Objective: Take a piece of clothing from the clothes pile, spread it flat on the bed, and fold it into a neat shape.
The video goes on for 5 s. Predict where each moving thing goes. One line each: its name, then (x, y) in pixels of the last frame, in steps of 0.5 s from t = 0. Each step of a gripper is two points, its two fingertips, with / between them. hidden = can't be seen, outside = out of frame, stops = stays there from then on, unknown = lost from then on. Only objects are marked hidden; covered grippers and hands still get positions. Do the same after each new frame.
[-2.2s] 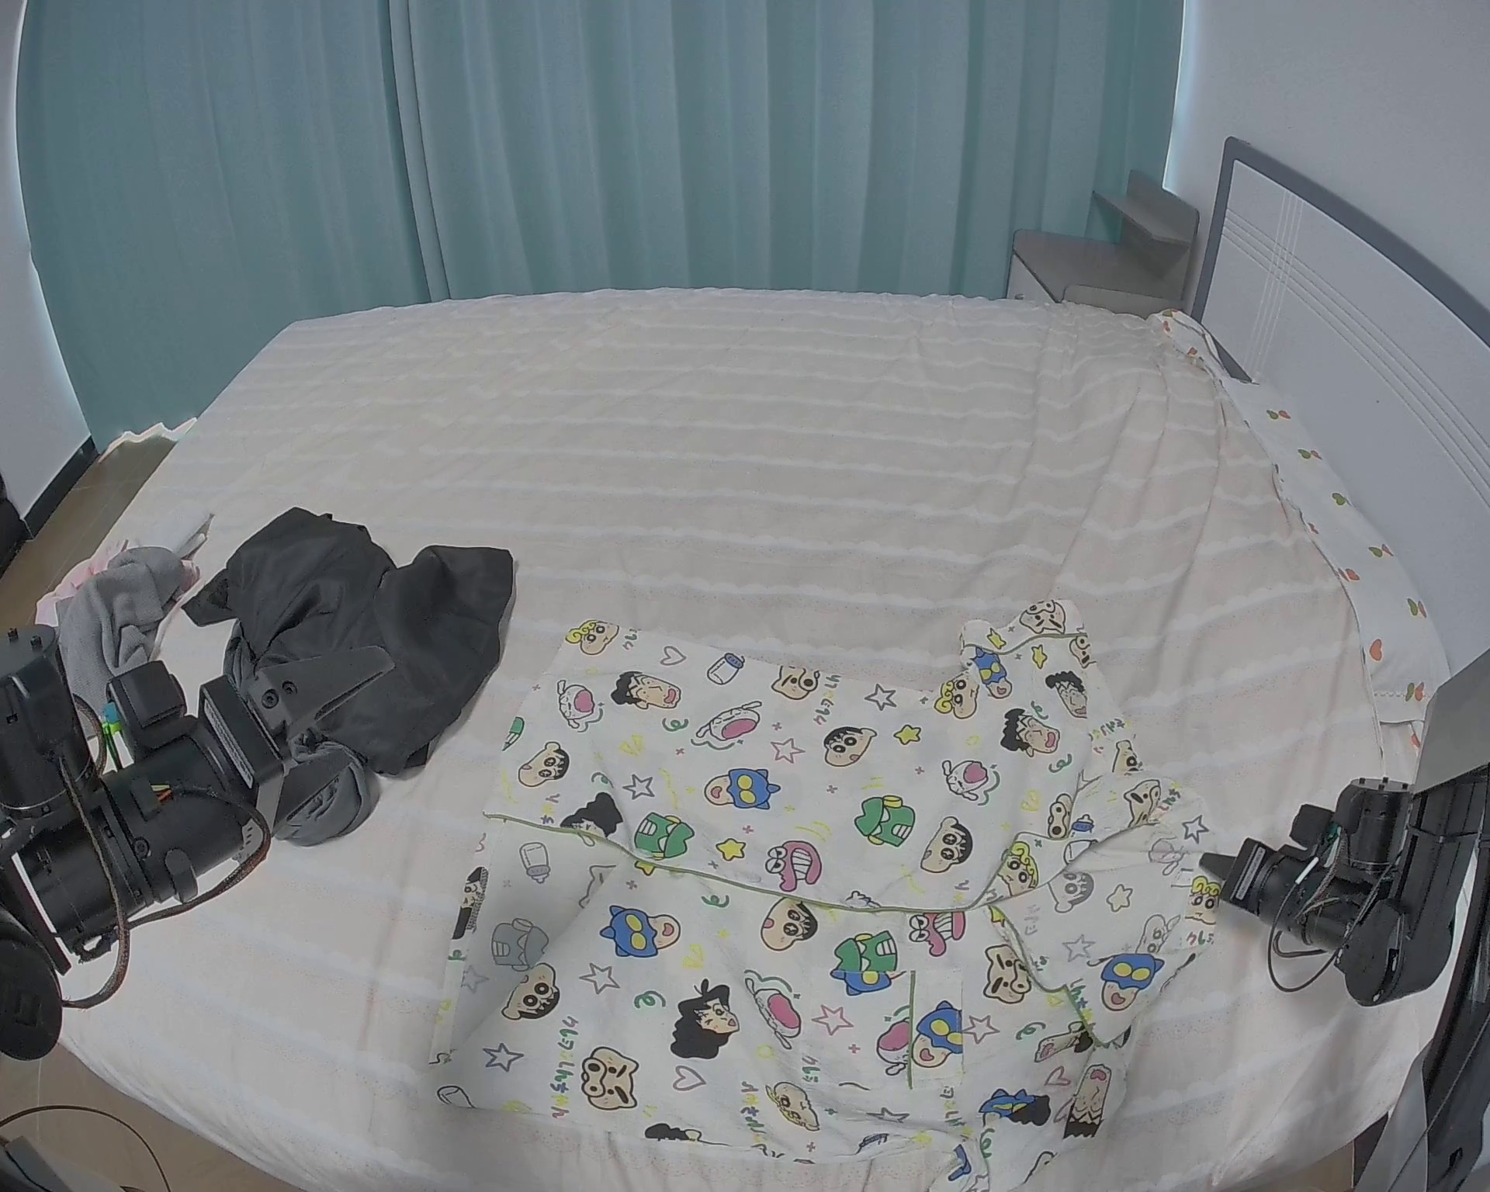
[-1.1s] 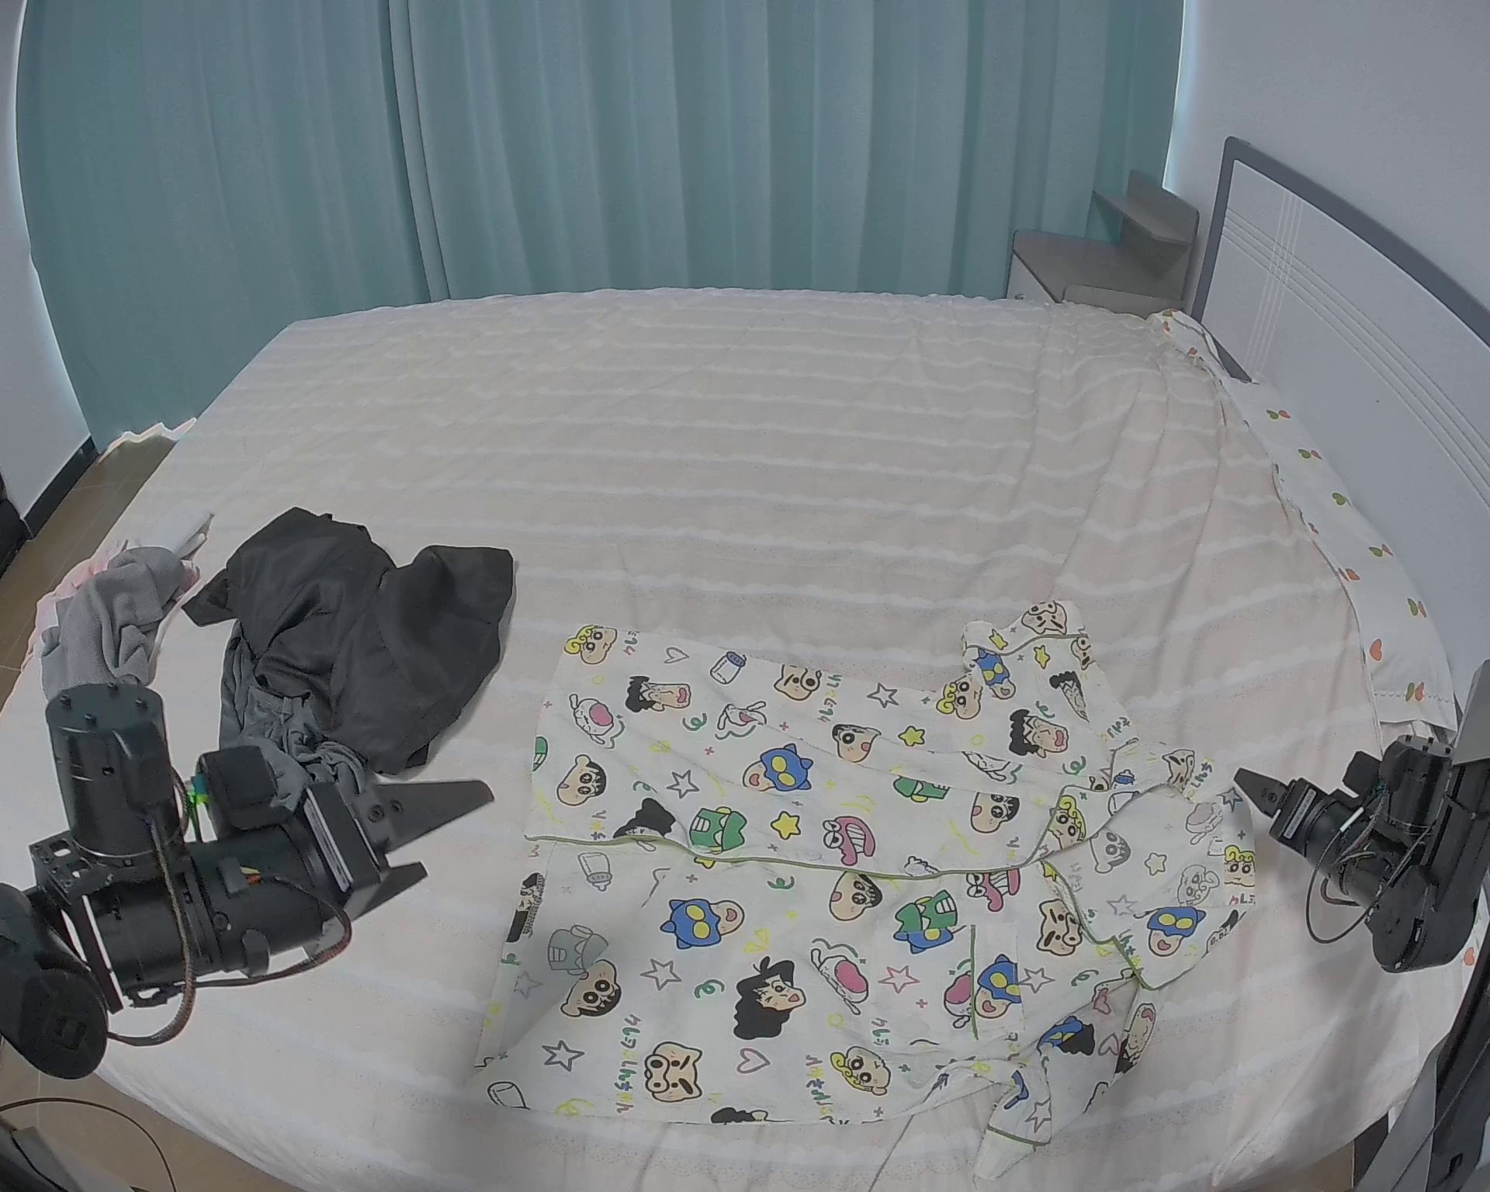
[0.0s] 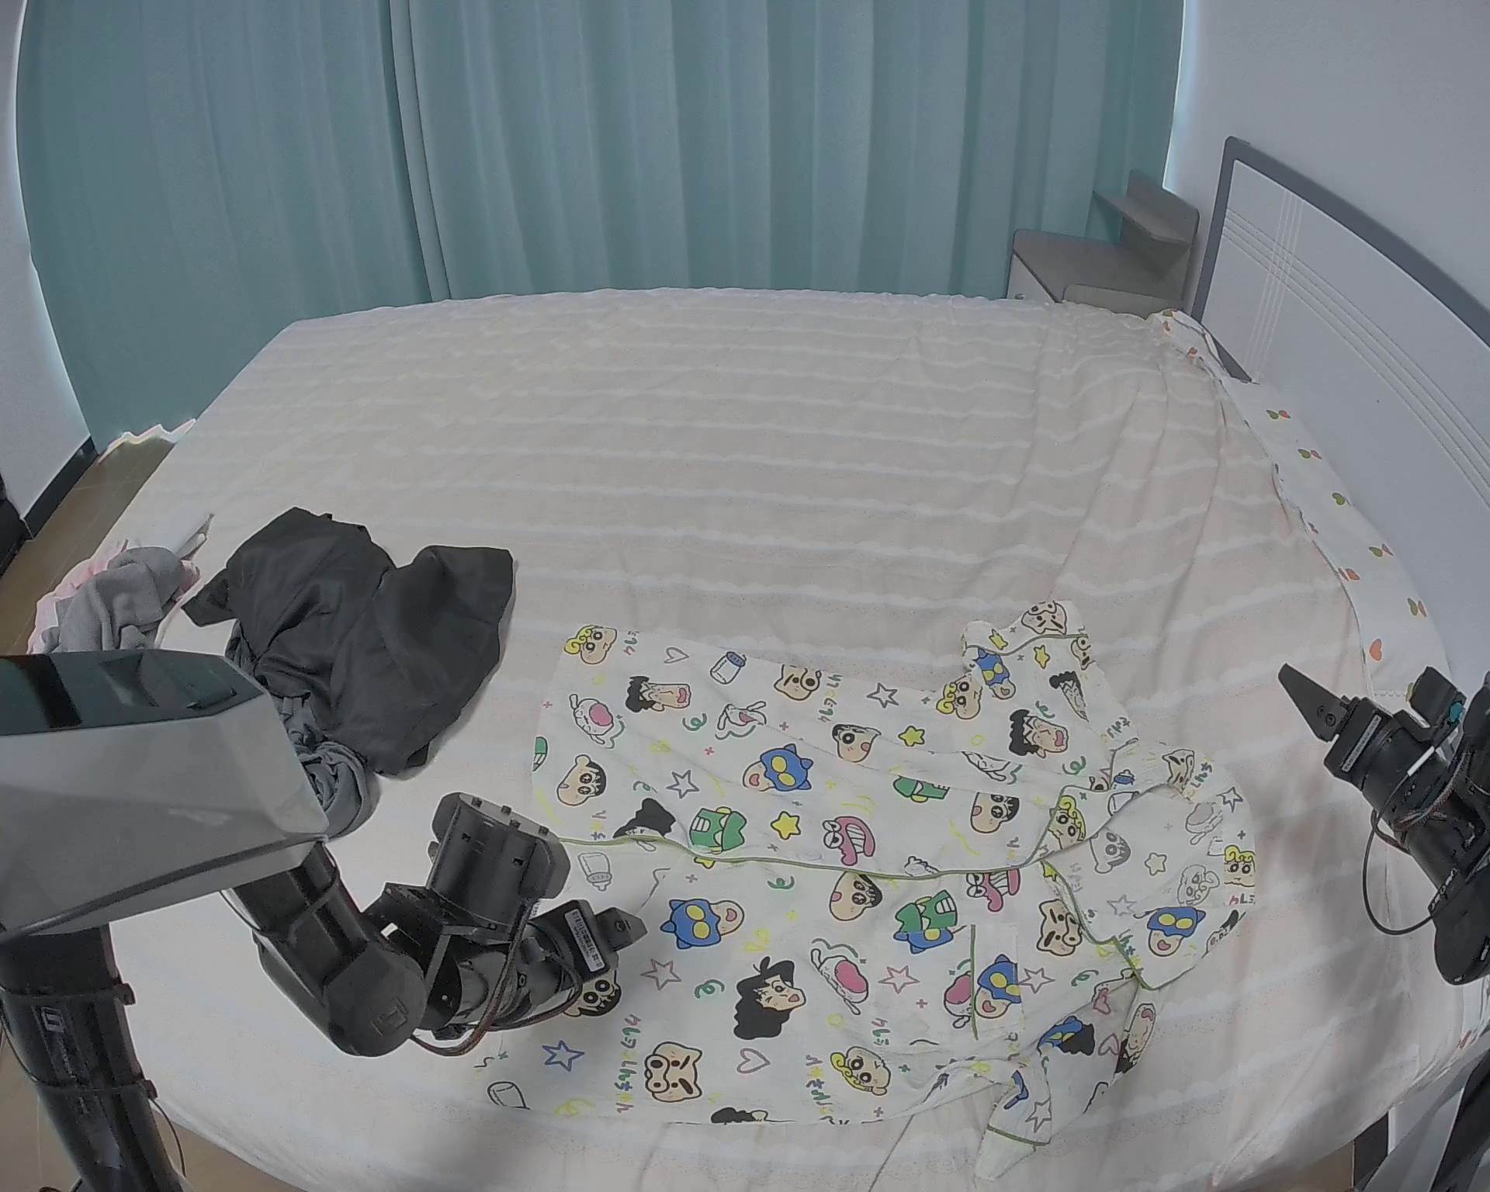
robot's left gripper: (536, 971)/(635, 924) (541, 990)/(639, 939) (603, 991)/(701, 927) (659, 1040)/(759, 981) (613, 1013)/(711, 952) (542, 969)/(637, 917) (588, 987)/(679, 934) (681, 1035)/(783, 984) (701, 1085)/(815, 1065) (659, 1057)/(769, 1033) (585, 974)/(679, 921)

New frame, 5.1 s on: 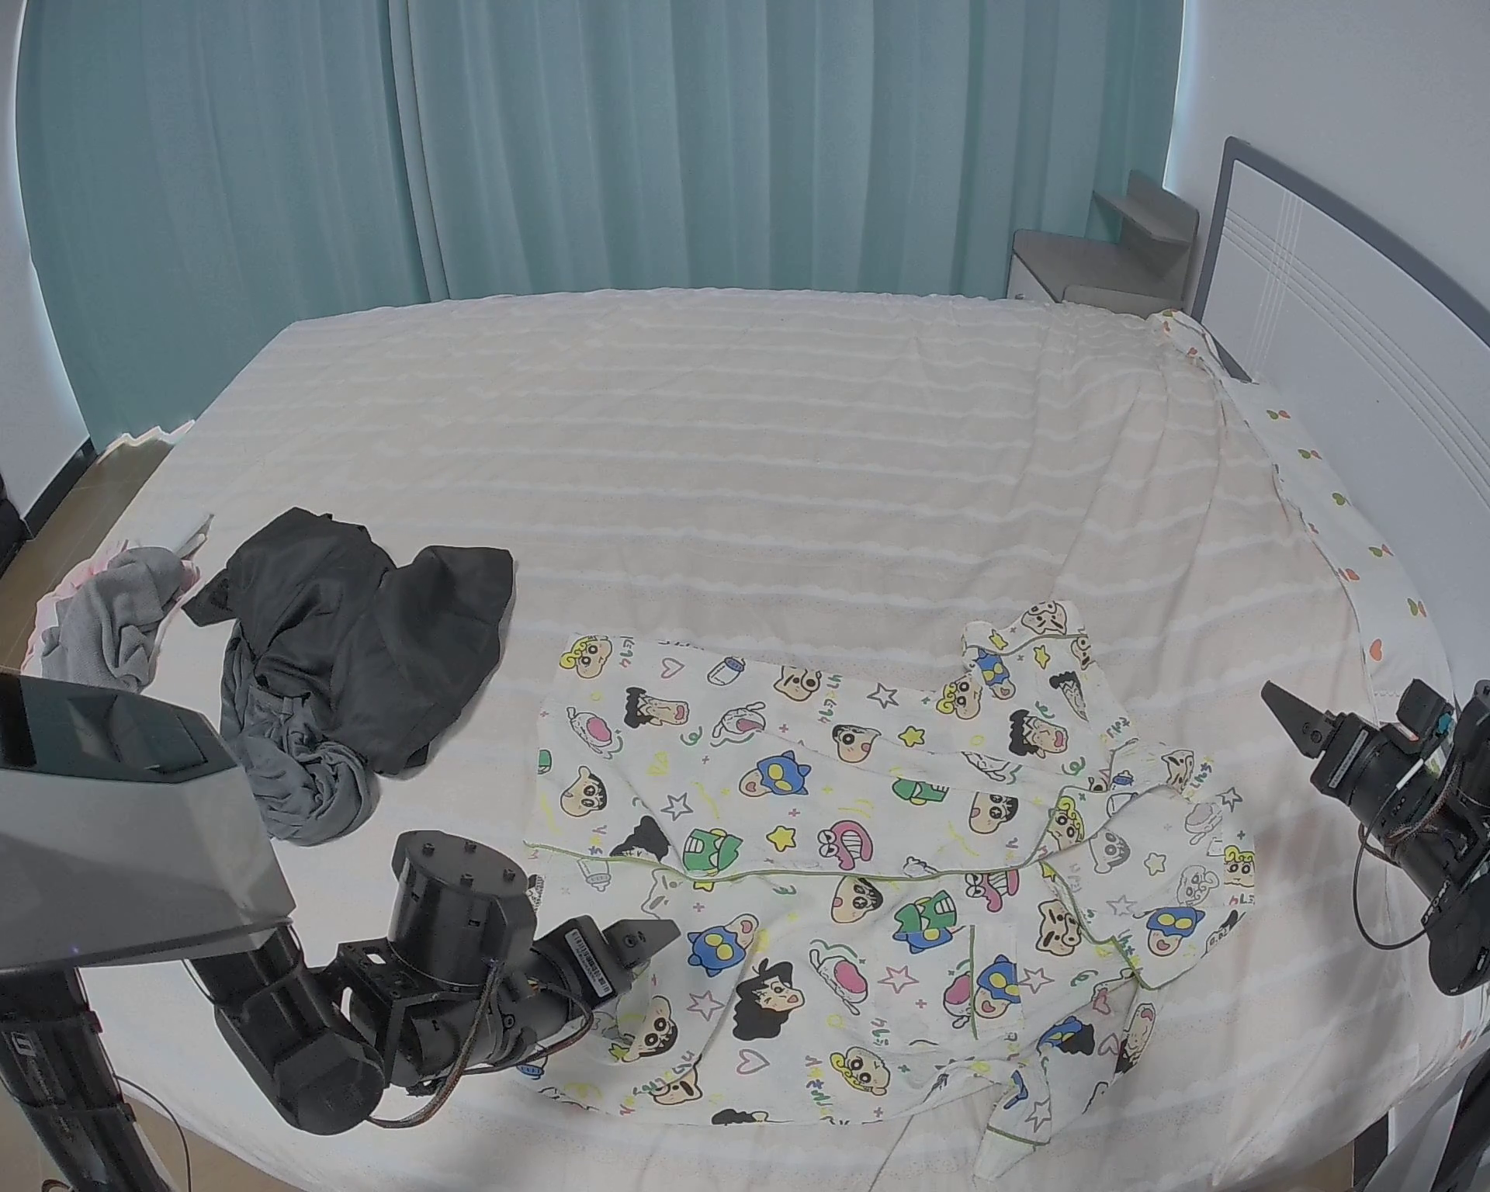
robot's left gripper: (578, 982)/(670, 926) (562, 1020)/(645, 943) (551, 1008)/(632, 924) (546, 1003)/(643, 931) (543, 1018)/(645, 956) (532, 1016)/(638, 958) (597, 991)/(704, 931) (612, 993)/(718, 935) (666, 963)/(669, 961) (646, 922)/(649, 920) (590, 875)/(593, 873)

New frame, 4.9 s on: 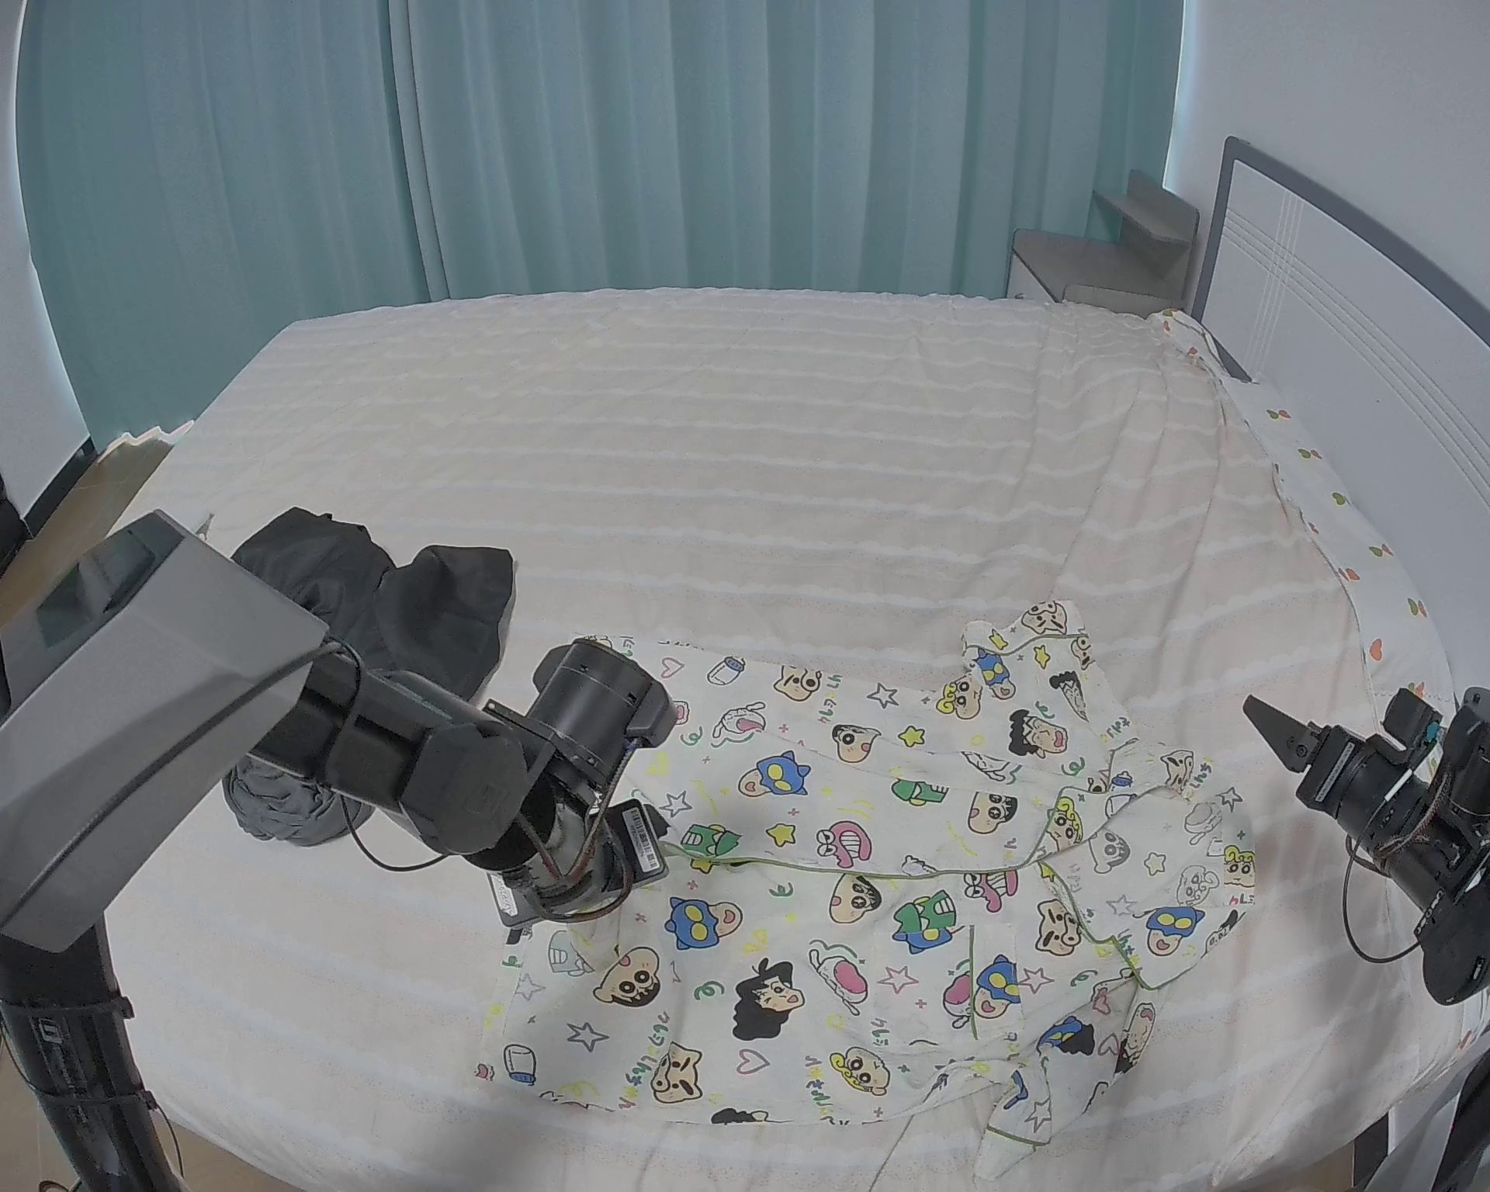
robot's left gripper: (603, 883)/(606, 882) (532, 838)/(536, 837) (545, 791)/(551, 790) (481, 808)/(592, 780) (488, 852)/(583, 789) (500, 878)/(571, 787) (528, 833)/(548, 802) (538, 793)/(541, 789) (516, 778)/(520, 775) (485, 763)/(489, 761) (486, 903)/(490, 899)
robot's right gripper: (1254, 692)/(1312, 719) (1254, 693)/(1312, 719) (1249, 697)/(1307, 723) (1248, 697)/(1307, 723) (1249, 698)/(1307, 723) (1248, 700)/(1307, 725) (1243, 702)/(1302, 726) (1244, 702)/(1303, 727) (1244, 701)/(1303, 725) (1253, 699)/(1310, 727) (1243, 736)/(1296, 769)

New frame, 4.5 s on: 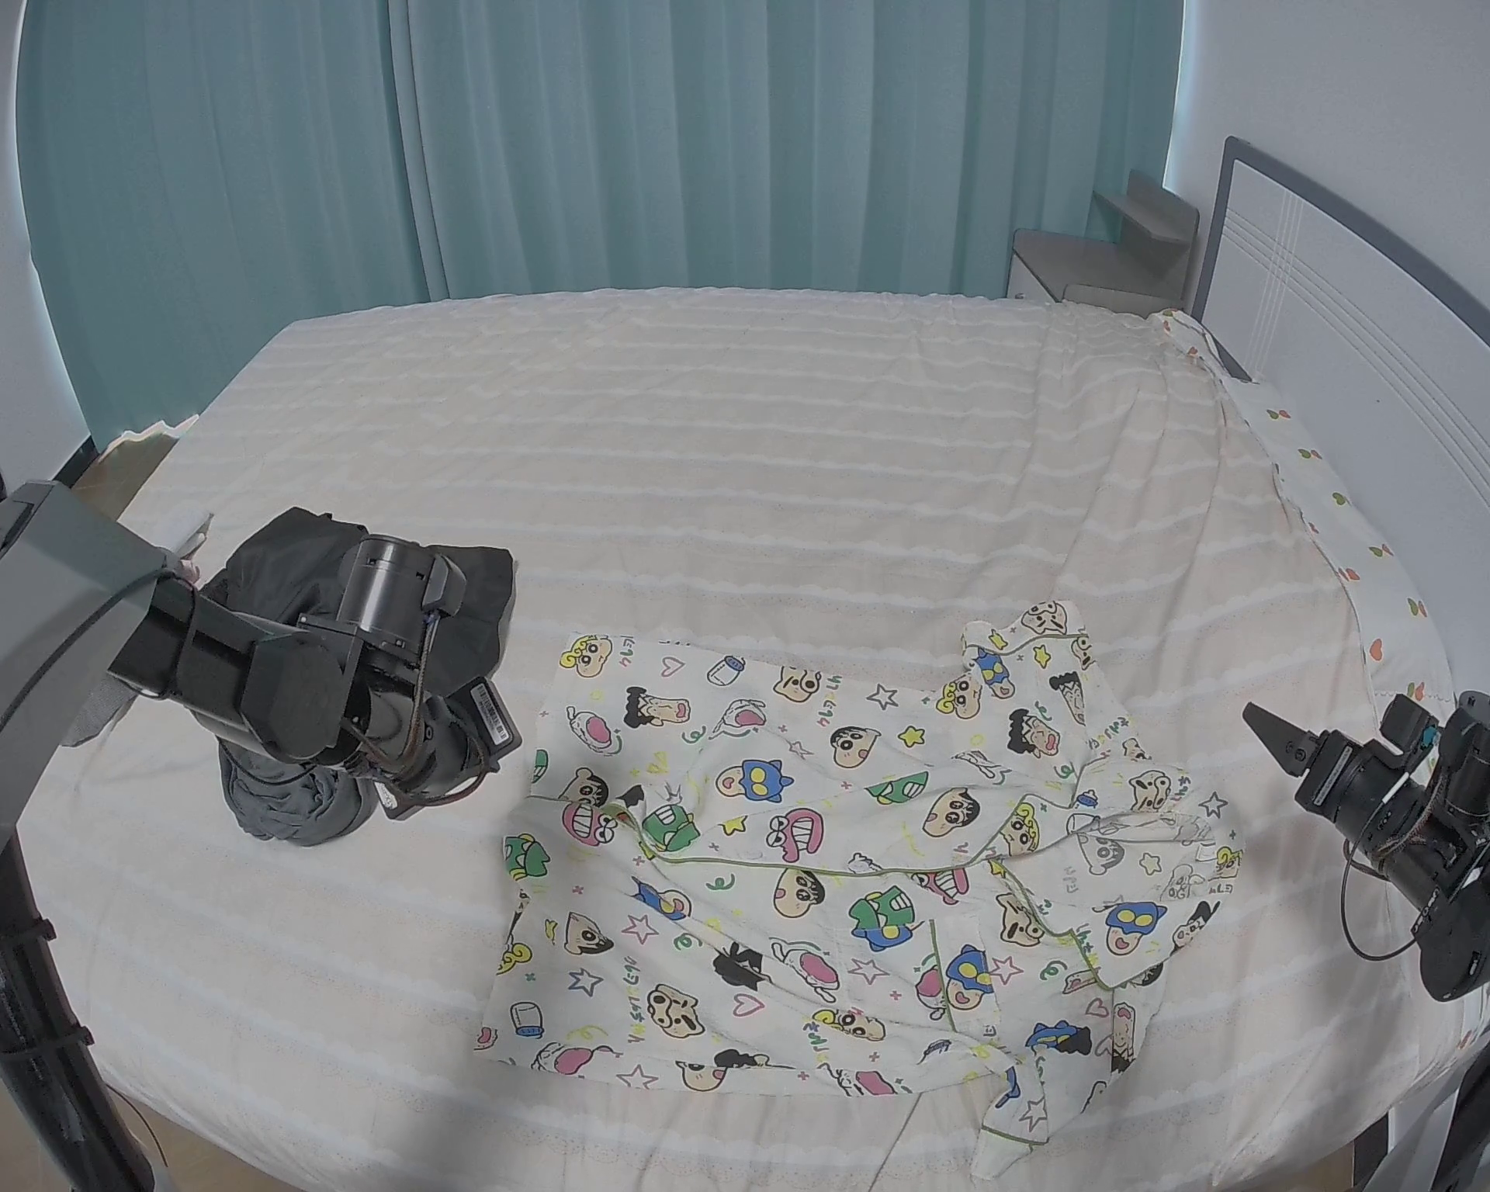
white cartoon-print pajama shirt: (841, 868) (841, 868) (841, 868) (845, 865) (854, 857) (857, 854) (854, 832) (848, 772) (846, 750) stops
robot's left gripper: (485, 763)/(489, 761) (486, 903)/(490, 899) (482, 946)/(485, 942) (482, 954)/(485, 950) (485, 960)/(488, 957) (504, 988)/(507, 985) (519, 1005)/(522, 1002) (520, 986)/(523, 983) (497, 994)/(547, 951) (481, 962)/(553, 886) (504, 961)/(578, 887)
robot's right gripper: (1253, 699)/(1310, 727) (1243, 736)/(1296, 769) (1188, 771)/(1243, 808) (1189, 788)/(1194, 792) (1223, 737)/(1226, 739) (1216, 724)/(1269, 766) (1222, 822)/(1275, 862) (1190, 887)/(1246, 918) (1159, 904)/(1216, 931) (1050, 931)/(1117, 951) (1036, 928)/(1097, 962)

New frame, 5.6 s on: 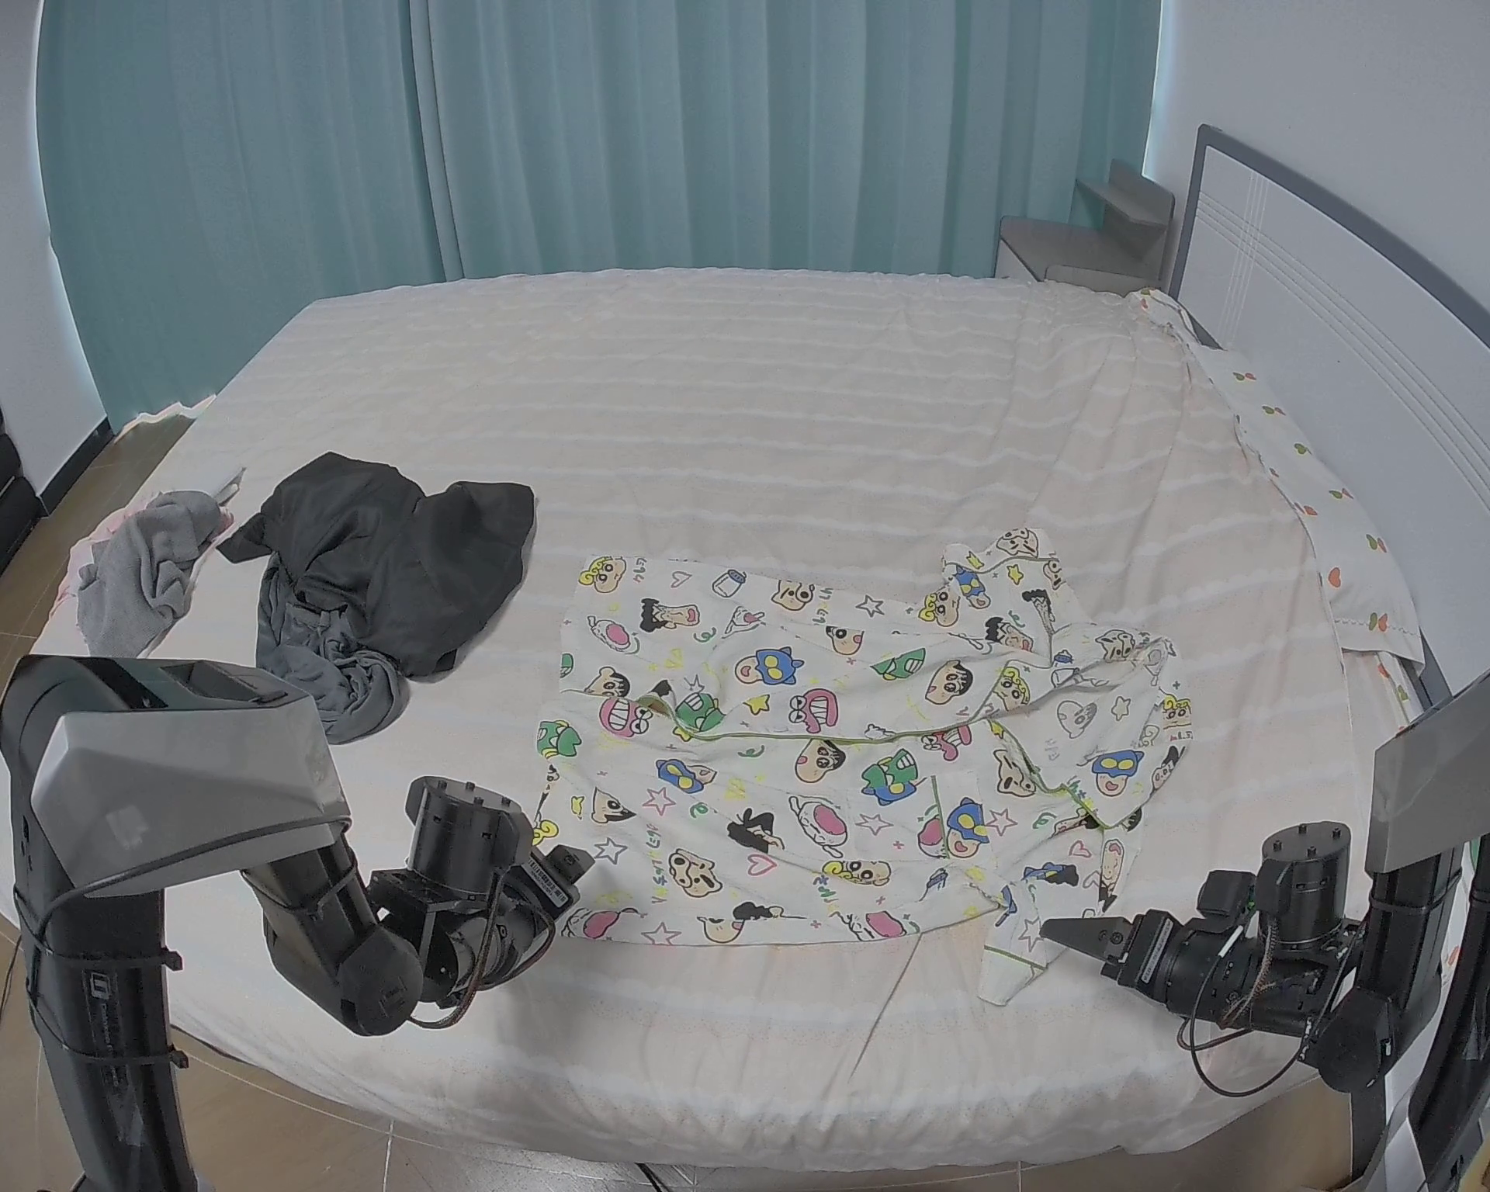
robot's left gripper: (512, 927)/(584, 856) (533, 896)/(537, 892) (498, 935)/(503, 932) (485, 945)/(489, 941) (475, 931)/(480, 927) (479, 942)/(484, 938) (481, 942)/(485, 938) (487, 939)/(490, 935) (487, 940)/(491, 936) (484, 940)/(488, 936) (472, 903)/(476, 899)
robot's right gripper: (1047, 918)/(1106, 957) (1048, 917)/(1107, 956) (1044, 926)/(1104, 963) (1026, 956)/(1092, 984) (962, 1002)/(1041, 1004) (942, 964)/(1031, 966) (1011, 947)/(1016, 947) (1067, 965)/(1072, 965) (1059, 889)/(1094, 882) (1052, 951)/(1154, 928) (1074, 933)/(1156, 931)

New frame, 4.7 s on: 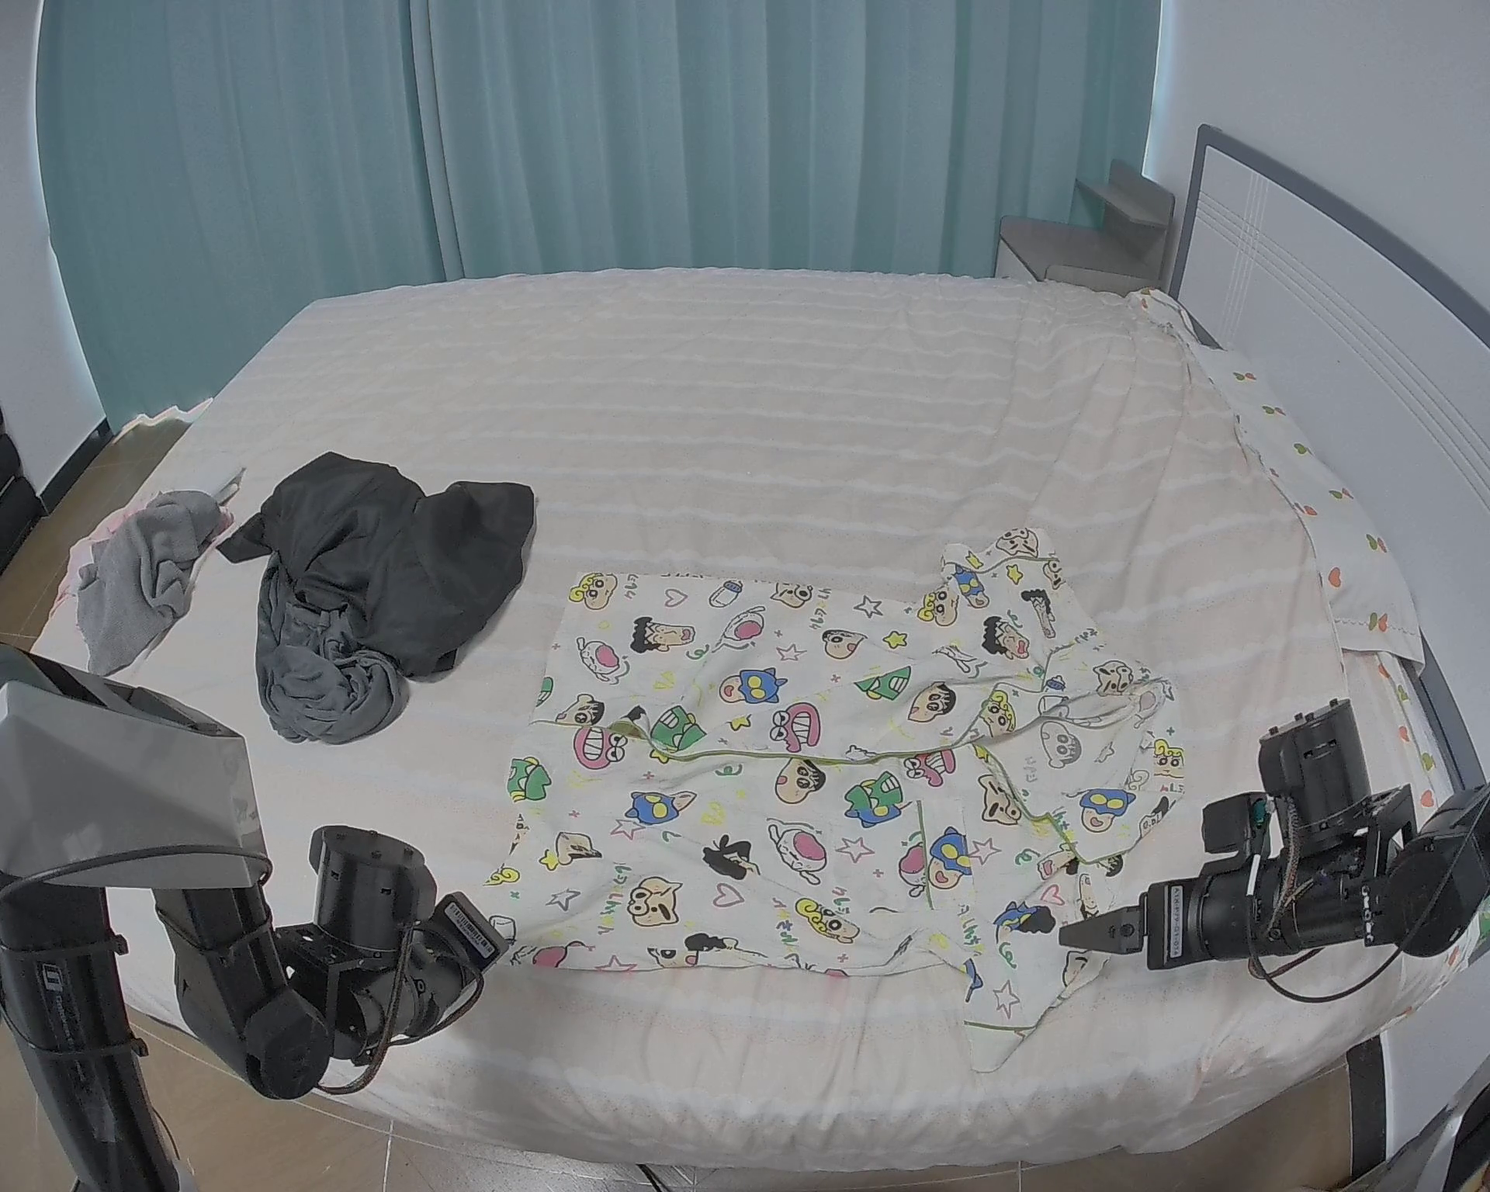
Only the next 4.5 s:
robot's left gripper: (484, 938)/(488, 934) (457, 903)/(461, 899) (435, 899)/(438, 894) (413, 879)/(416, 874) (415, 868)/(418, 863) (418, 872)/(421, 868) stops
robot's right gripper: (1061, 925)/(1153, 913) (1069, 915)/(1148, 924) (1044, 923)/(1121, 940) (999, 950)/(1077, 959) (1014, 1014)/(1085, 964) (973, 1002)/(1039, 943) (995, 996)/(1055, 937) (1002, 996)/(1058, 941) (1026, 964)/(1032, 958) (1037, 982)/(1039, 980)

